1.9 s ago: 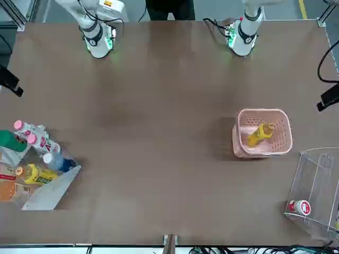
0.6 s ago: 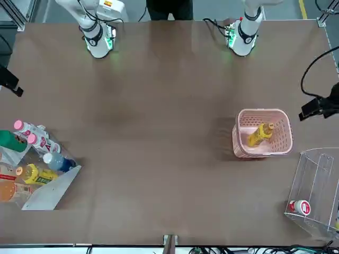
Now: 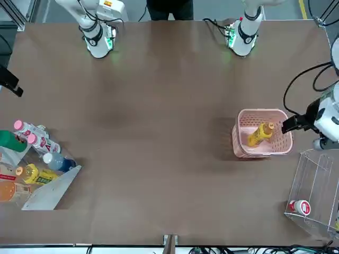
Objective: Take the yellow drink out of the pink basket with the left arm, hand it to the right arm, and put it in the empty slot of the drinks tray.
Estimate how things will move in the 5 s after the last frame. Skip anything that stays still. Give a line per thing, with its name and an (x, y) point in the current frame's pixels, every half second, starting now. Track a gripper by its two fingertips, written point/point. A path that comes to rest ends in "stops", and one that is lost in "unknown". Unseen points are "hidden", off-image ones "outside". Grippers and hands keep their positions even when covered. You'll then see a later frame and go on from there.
right gripper: (282, 126)/(284, 133) (273, 132)/(275, 139) (266, 133)/(268, 141) (263, 131)/(266, 139) (260, 129)/(264, 137) (258, 128)/(263, 135) (259, 127)/(263, 134) (259, 125)/(264, 133) (261, 125)/(265, 132) stops

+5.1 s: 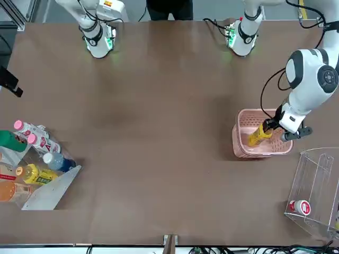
yellow drink bottle: (261, 134) (261, 134) (260, 134) (260, 134) (268, 137) (276, 132) (267, 125) (247, 120) (222, 119) (198, 118) (182, 125)
right gripper: (263, 124)/(267, 131) (264, 125)/(267, 131) (265, 125)/(267, 131) (265, 125)/(267, 131) (274, 125)/(277, 132) (284, 118)/(288, 125) (276, 111)/(279, 117) (254, 106)/(259, 112) (225, 107)/(230, 111) (196, 106)/(202, 109) (179, 115)/(185, 116)

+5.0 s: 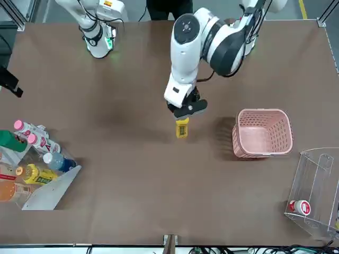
yellow drink bottle: (182, 125) (173, 132) (168, 133) (166, 137) stops
left gripper: (22, 93)/(19, 97) (22, 93)/(19, 97) (23, 93)/(20, 97) (28, 92)/(25, 97) (31, 90)/(28, 95) (34, 86)/(31, 90) (43, 90)/(25, 92) (73, 92)/(49, 97) (116, 96)/(93, 104) (152, 112)/(133, 116) (172, 126)/(157, 128)
right gripper: (179, 115)/(185, 116) (169, 124)/(176, 125) (164, 125)/(171, 126) (162, 126)/(168, 128) (160, 129)/(169, 129) (158, 130)/(171, 129) (161, 133)/(178, 130) (182, 135)/(202, 130) (215, 136)/(236, 130) (251, 132)/(269, 128) (280, 125)/(283, 133)

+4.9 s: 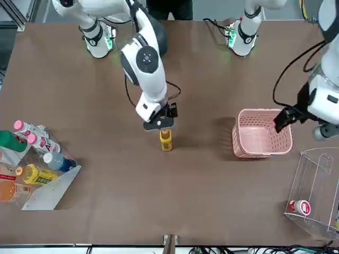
yellow drink bottle: (166, 139) (166, 139) (166, 139) (166, 139) (166, 139) (166, 139) (166, 139) (166, 140) (161, 138) (147, 131) (109, 126)
left gripper: (172, 125)/(156, 127) (173, 129)/(158, 131) (173, 134)/(158, 134) (172, 135)/(159, 136) (170, 136)/(161, 136) (169, 136)/(162, 137) (169, 136)/(162, 137) (169, 135)/(162, 136) (164, 132)/(156, 133) (148, 126)/(140, 126) (105, 119)/(97, 121)
right gripper: (276, 125)/(279, 133) (294, 125)/(297, 132) (305, 123)/(309, 130) (311, 121)/(315, 127) (313, 121)/(317, 127) (309, 120)/(313, 125) (307, 119)/(310, 124) (315, 116)/(317, 122) (313, 116)/(315, 122) stops

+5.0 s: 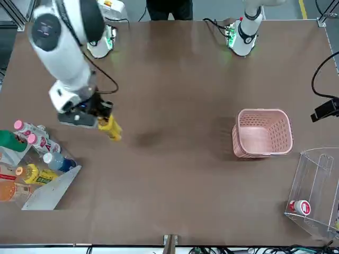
yellow drink bottle: (109, 126) (71, 120) (54, 118) (36, 116) (19, 113) (14, 121) (10, 129) (5, 137) (4, 142) (8, 145) (10, 147)
left gripper: (105, 119)/(97, 121) (65, 110)/(60, 115) (44, 108)/(40, 113) (23, 106)/(20, 111) (3, 104)/(0, 110) outside outside outside outside outside outside

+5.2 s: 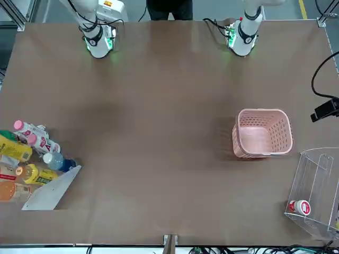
yellow drink bottle: (10, 148) (9, 151) (11, 155) (16, 157) (17, 157) (19, 155) (21, 153) (21, 153) (21, 153) (22, 153) (23, 155)
left gripper: outside outside outside (3, 151)/(1, 157) (4, 151)/(1, 156) (7, 148)/(4, 154) (9, 146)/(6, 152) stops

